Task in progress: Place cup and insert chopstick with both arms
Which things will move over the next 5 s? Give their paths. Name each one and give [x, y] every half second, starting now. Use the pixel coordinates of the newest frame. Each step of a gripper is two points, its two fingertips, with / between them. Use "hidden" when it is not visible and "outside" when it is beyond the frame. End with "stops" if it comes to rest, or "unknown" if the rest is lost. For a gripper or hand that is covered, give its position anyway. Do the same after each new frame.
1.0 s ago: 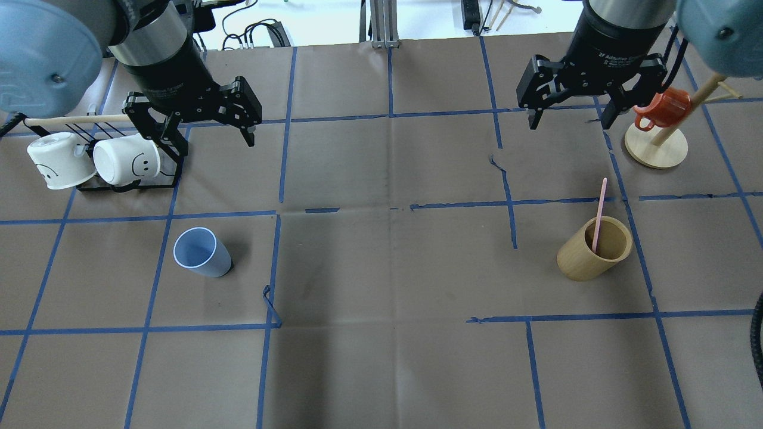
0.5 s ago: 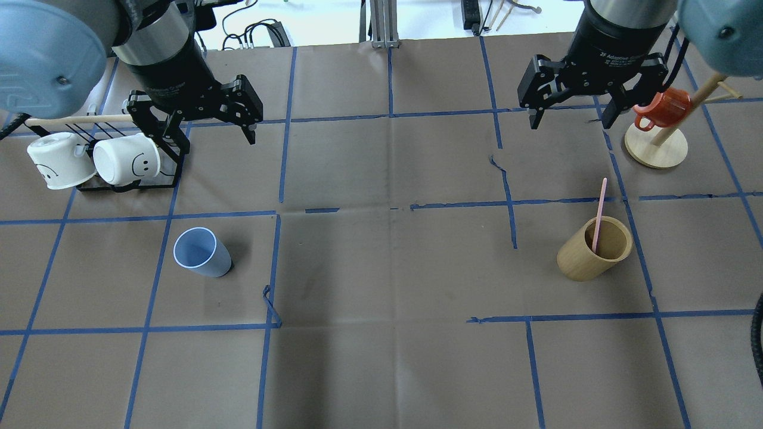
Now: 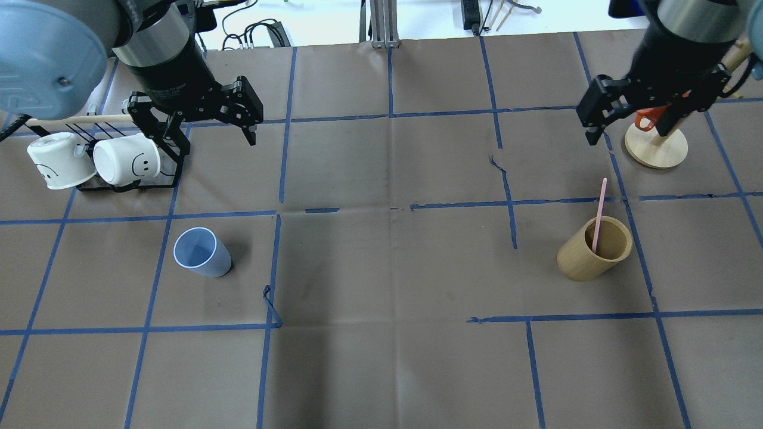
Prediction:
light blue cup: [203, 253] [203, 253] [203, 253] [203, 253] [204, 251] [212, 241] [219, 232] [257, 211] [330, 190] [375, 193] [382, 199]
pink chopstick: [597, 224] [597, 224] [597, 224] [597, 224] [599, 222] [606, 210] [614, 199] [605, 180] [585, 161] [578, 159] [576, 162]
robot's left gripper: [190, 149]/[250, 141] [187, 155]/[247, 147] [185, 189]/[241, 180] [187, 234]/[237, 227] [199, 260]/[242, 253] [219, 260]/[230, 258] [223, 243]/[226, 243] [272, 203]/[275, 202] [356, 174]/[358, 173] [391, 188]/[394, 187] [387, 191]/[404, 186]
robot's right gripper: [591, 139]/[656, 131] [621, 168]/[680, 158] [591, 184]/[644, 175] [578, 198]/[629, 190] [590, 197]/[612, 194] [602, 190]/[606, 190] [619, 159]/[623, 158] [619, 120]/[623, 120] [589, 93]/[593, 93] [585, 95]/[589, 95] [583, 98]/[587, 98]

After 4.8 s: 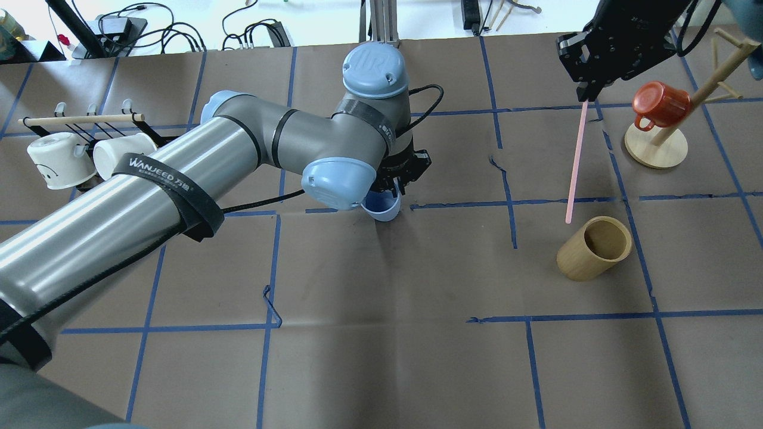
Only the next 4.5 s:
pink chopstick: [577, 161] [575, 164] [561, 155] [479, 130] [408, 121] [394, 133] [388, 146] [383, 158] [379, 166] [379, 166]
robot's left gripper: [392, 193]/[400, 190] [363, 176]/[404, 164] [276, 154]/[331, 145] [196, 150]/[254, 144] [178, 148]/[237, 141] stops
robot's right gripper: [584, 96]/[588, 96] [582, 102]/[586, 102] [569, 91]/[572, 91] [469, 57]/[473, 57] [405, 67]/[409, 67] [398, 87]/[401, 88] [386, 111]/[390, 111] [371, 103]/[407, 105] [429, 73]/[486, 74] [517, 110]/[581, 109]

